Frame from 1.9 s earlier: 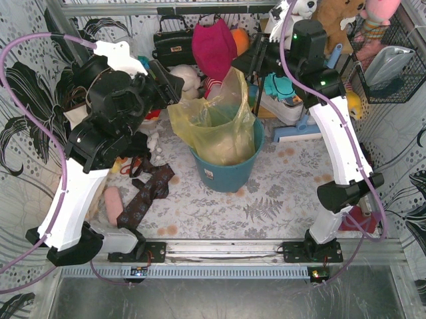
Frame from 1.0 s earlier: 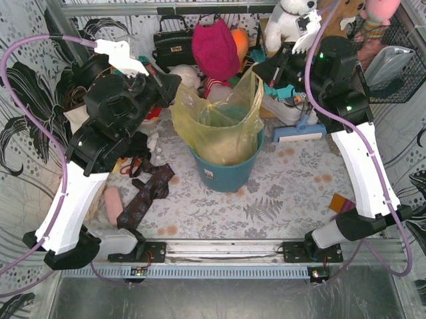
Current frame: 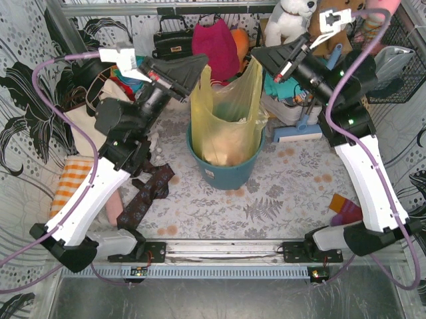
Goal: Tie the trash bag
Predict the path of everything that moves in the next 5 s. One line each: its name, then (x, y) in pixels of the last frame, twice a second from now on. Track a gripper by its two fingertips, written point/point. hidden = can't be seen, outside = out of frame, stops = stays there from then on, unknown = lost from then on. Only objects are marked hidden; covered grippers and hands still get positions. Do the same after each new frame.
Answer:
yellow plastic trash bag: (228, 118) (227, 121) (227, 126) (226, 130) (225, 129) (225, 127) (223, 123) (221, 119) (222, 123) stops
robot's left gripper: (205, 55)/(205, 55) (209, 58)/(209, 58) (211, 73)/(211, 73) (208, 67)/(208, 67) (208, 62)/(208, 62) (202, 74)/(202, 74) (178, 66)/(178, 66) (169, 60)/(169, 60) (170, 63)/(177, 61) (189, 24)/(203, 27) (255, 68)/(267, 72)
robot's right gripper: (253, 50)/(253, 50) (249, 58)/(249, 58) (251, 86)/(251, 86) (250, 101)/(250, 101) (237, 98)/(237, 98) (251, 75)/(251, 75) (255, 69)/(255, 69) (250, 58)/(250, 58) (245, 81)/(263, 70) (274, 69)/(299, 63) (313, 69)/(337, 71)

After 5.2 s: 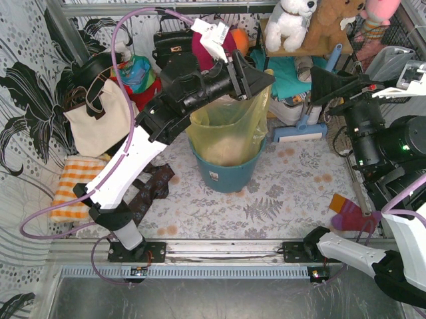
robot's left gripper: (263, 74)/(273, 77) (269, 77)/(277, 78) (268, 69)/(271, 69) (261, 76)/(261, 76) (265, 73)/(265, 73) (266, 73)/(266, 73) (264, 75)/(264, 75) (262, 76)/(262, 76) (249, 69)/(249, 69) (249, 70)/(249, 70) (246, 77)/(248, 84)
robot's right gripper: (313, 68)/(336, 71) (309, 70)/(331, 73) (308, 74)/(329, 76) (289, 87)/(306, 85) (273, 91)/(288, 88) (253, 97)/(268, 85) (257, 95)/(261, 91) (264, 84)/(264, 84) (265, 81)/(273, 75) (245, 84)/(260, 72) (253, 77)/(253, 77)

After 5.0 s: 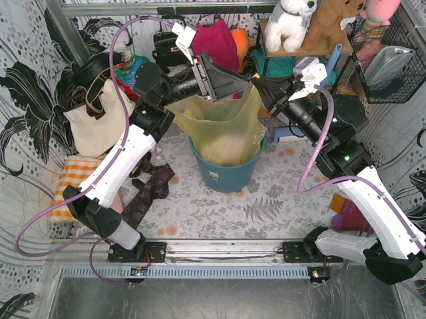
robot's left gripper: (245, 76)/(248, 81) (247, 76)/(249, 98) (263, 84)/(262, 107) (264, 103)/(264, 103) (264, 104)/(264, 104) (264, 95)/(262, 110) (263, 87)/(264, 95) (263, 84)/(263, 84) (254, 103)/(254, 103) (240, 131)/(240, 131) (232, 142)/(232, 142)
robot's right gripper: (252, 78)/(252, 78) (252, 78)/(252, 78) (249, 78)/(249, 78) (246, 82)/(253, 75) (252, 85)/(258, 79) (256, 83)/(256, 83) (256, 86)/(256, 86) (257, 85)/(257, 85) (252, 74)/(262, 66) (218, 81)/(234, 66) (186, 88)/(202, 67)

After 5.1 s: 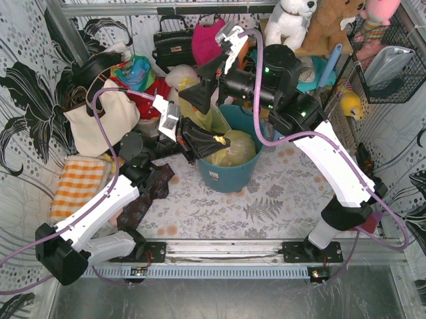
yellow plastic trash bag: (217, 130) (217, 130) (219, 131) (226, 124) (226, 131) (227, 126) (225, 125) (227, 117) (231, 117) (227, 123) (226, 128)
robot's left gripper: (231, 142)/(231, 142) (232, 142)/(232, 142) (235, 136)/(235, 136) (251, 103)/(251, 103) (247, 101)/(247, 101) (239, 102)/(239, 102) (243, 90)/(243, 90) (265, 90)/(265, 90) (275, 55)/(275, 55) (266, 96)/(266, 96) (252, 96)/(252, 96)
robot's right gripper: (180, 92)/(196, 71) (176, 90)/(188, 73) (184, 84)/(184, 84) (209, 59)/(209, 59) (222, 79)/(222, 79) (216, 64)/(216, 64) (200, 64)/(200, 64) (190, 52)/(190, 52) (187, 60)/(187, 60) (185, 68)/(185, 68) (208, 58)/(208, 58)

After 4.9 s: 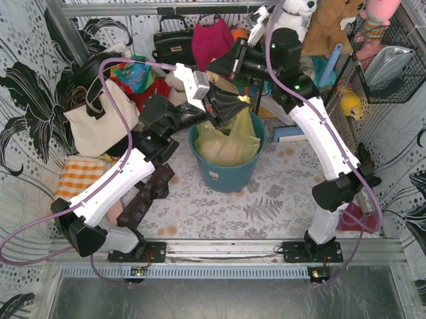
yellow plastic trash bag: (226, 128) (229, 126) (229, 122) (228, 121) (228, 122) (227, 121) (228, 113) (228, 107) (227, 114) (227, 118) (224, 116)
robot's left gripper: (253, 99)/(253, 99) (248, 83)/(255, 100) (200, 57)/(220, 73) (184, 47)/(204, 50) (197, 50)/(208, 52) (203, 52)/(211, 54) (202, 42)/(202, 42) (182, 26)/(182, 26) (190, 49)/(190, 49) (194, 77)/(194, 77) (187, 57)/(187, 57)
robot's right gripper: (206, 65)/(206, 65) (201, 55)/(201, 55) (203, 59)/(209, 56) (240, 54)/(256, 47) (251, 88)/(268, 81) (254, 103)/(260, 100) (263, 73)/(263, 73) (257, 29)/(257, 29) (256, 55)/(256, 55) (256, 79)/(256, 79) (252, 38)/(252, 38)

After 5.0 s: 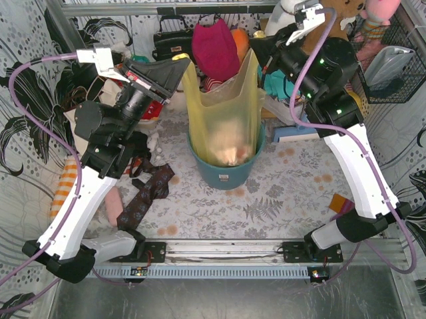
yellow plastic trash bag: (224, 116) (223, 119) (222, 122) (222, 122) (222, 122) (222, 122) (222, 121) (222, 121) (222, 120) (221, 120) (219, 127)
robot's left gripper: (187, 57)/(187, 57) (182, 64)/(182, 64) (167, 63)/(181, 65) (233, 42)/(247, 51) (258, 59)/(275, 64) (250, 57)/(269, 61) (239, 55)/(259, 58) (241, 61)/(261, 65) (249, 66)/(256, 68) (255, 72)/(255, 72) (249, 111)/(249, 111)
robot's right gripper: (251, 38)/(251, 38) (254, 70)/(254, 70) (247, 64)/(261, 56) (274, 56)/(296, 49) (318, 61)/(342, 60) (317, 61)/(341, 59) (317, 61)/(341, 59) (316, 62)/(340, 61) (316, 63)/(340, 61) (296, 61)/(320, 57) (249, 68)/(267, 57)

